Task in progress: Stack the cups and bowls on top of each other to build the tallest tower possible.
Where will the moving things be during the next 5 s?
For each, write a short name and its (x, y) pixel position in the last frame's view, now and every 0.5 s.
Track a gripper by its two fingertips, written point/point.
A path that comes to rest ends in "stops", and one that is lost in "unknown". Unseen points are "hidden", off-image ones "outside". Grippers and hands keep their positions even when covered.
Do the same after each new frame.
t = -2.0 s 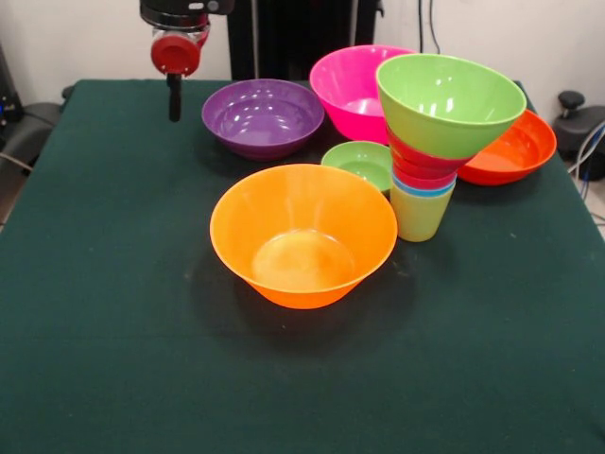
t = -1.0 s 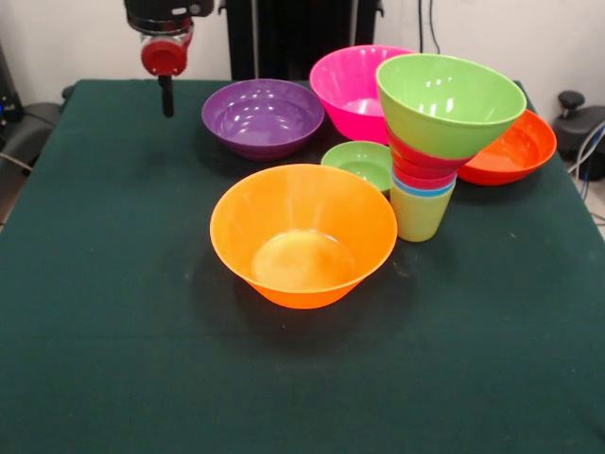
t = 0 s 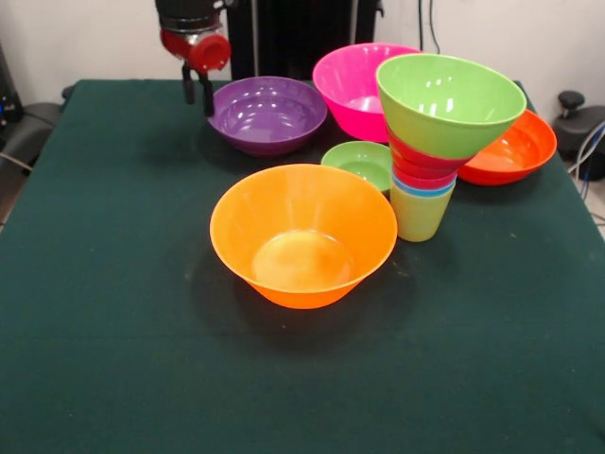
purple bowl: (267, 115) (267, 115) (267, 115) (275, 115) (267, 113) (270, 104) (276, 103) (279, 102) (281, 114) stops
pink bowl: (372, 92) (372, 92) (372, 92) (382, 89) (385, 88) stops
gripper: (206, 115)/(193, 104) (182, 93)/(165, 88) (204, 99)/(182, 96) (248, 104)/(223, 105) (271, 102)/(246, 103) (268, 96)/(244, 98) (256, 95)/(233, 96) (242, 95)/(219, 95) (249, 98)/(225, 97) (261, 105)/(237, 105) (262, 113)/(238, 113)

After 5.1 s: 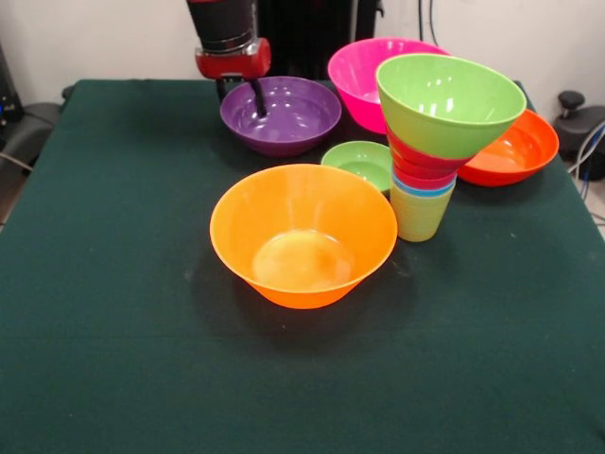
purple bowl: (281, 115) (281, 115) (281, 115) (274, 113) (268, 112) (264, 111) (244, 113) (230, 110) (205, 88) (174, 61) (220, 68)
gripper: (260, 115)/(236, 115) (248, 119)/(224, 119) (242, 121)/(219, 120) (239, 118)/(216, 116) (229, 116)/(226, 116) (222, 113)/(220, 113) (201, 105)/(201, 105) (184, 103)/(184, 103) (165, 84)/(165, 84) (142, 58)/(142, 58) (178, 69)/(178, 69)

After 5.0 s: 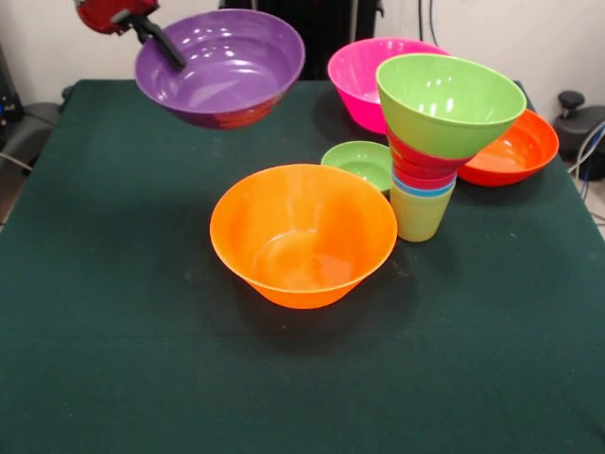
purple bowl: (220, 68) (259, 59) (235, 17) (245, 0) (327, 0) (394, 2) (413, 13) (443, 29) (474, 37) (481, 36) (461, 34)
gripper: (178, 69)/(178, 69) (212, 64)/(212, 64) (166, 6)/(166, 6) outside outside outside outside (353, 9)/(353, 9) (387, 18)/(387, 18) (398, 17)/(398, 17) (377, 17)/(377, 17)

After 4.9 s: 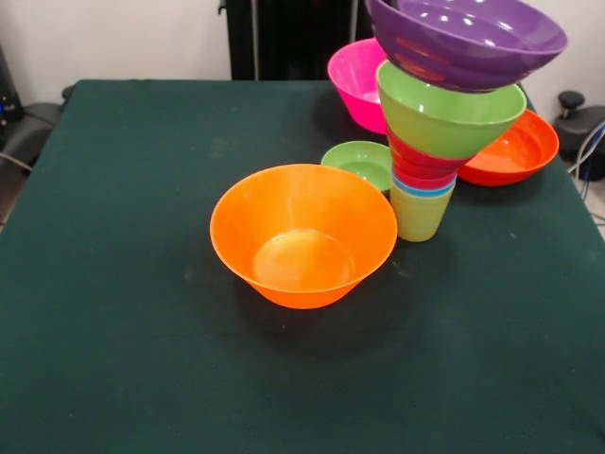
purple bowl: (465, 34) (445, 35) (467, 31) (484, 24) (487, 24) (490, 22) (490, 26) (489, 30) (481, 32) (472, 33) (461, 38)
gripper: (386, 17)/(386, 17) (364, 22)/(364, 22) (393, 23)/(393, 23) (407, 17)/(407, 17) (412, 18)/(412, 18) (418, 17)/(418, 17) (418, 21)/(418, 21) (420, 25)/(420, 25) (412, 26)/(412, 26) (406, 27)/(406, 27) (393, 31)/(393, 31)

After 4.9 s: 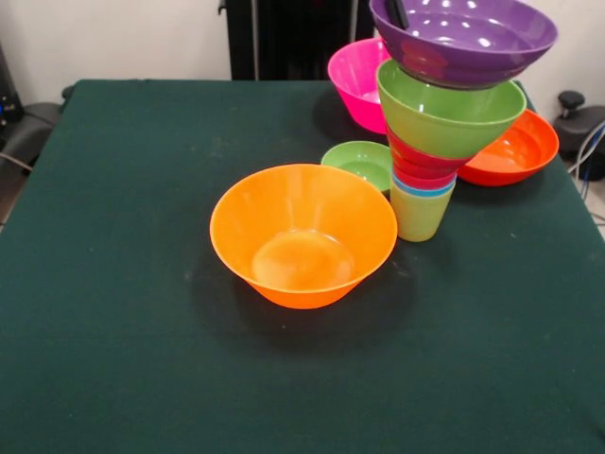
purple bowl: (462, 36) (454, 44) (456, 49) (451, 52) (449, 55) (459, 56) (461, 58) (459, 60) (458, 61) (459, 62) (456, 69)
gripper: (394, 30)/(394, 30) (391, 39)/(391, 39) (393, 44)/(393, 44) (389, 46)/(389, 46) (387, 48)/(387, 48) (397, 49)/(397, 49) (397, 50)/(397, 50) (394, 53)/(394, 53) (393, 53)/(393, 53) (395, 54)/(395, 54) (400, 53)/(390, 57)

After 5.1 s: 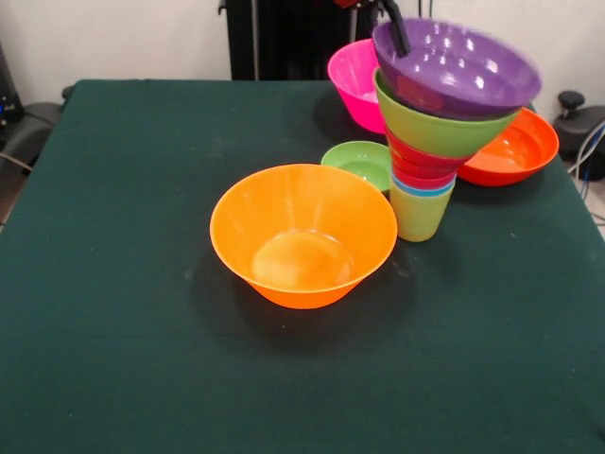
gripper: (400, 53)/(390, 57) (410, 49)/(381, 60) (410, 49)/(381, 60) (399, 48)/(371, 58) (372, 46)/(345, 56) (373, 45)/(345, 56) (364, 35)/(336, 46) (329, 3)/(301, 17) outside/(291, 5) (311, 15)/(288, 28) (300, 51)/(278, 62)

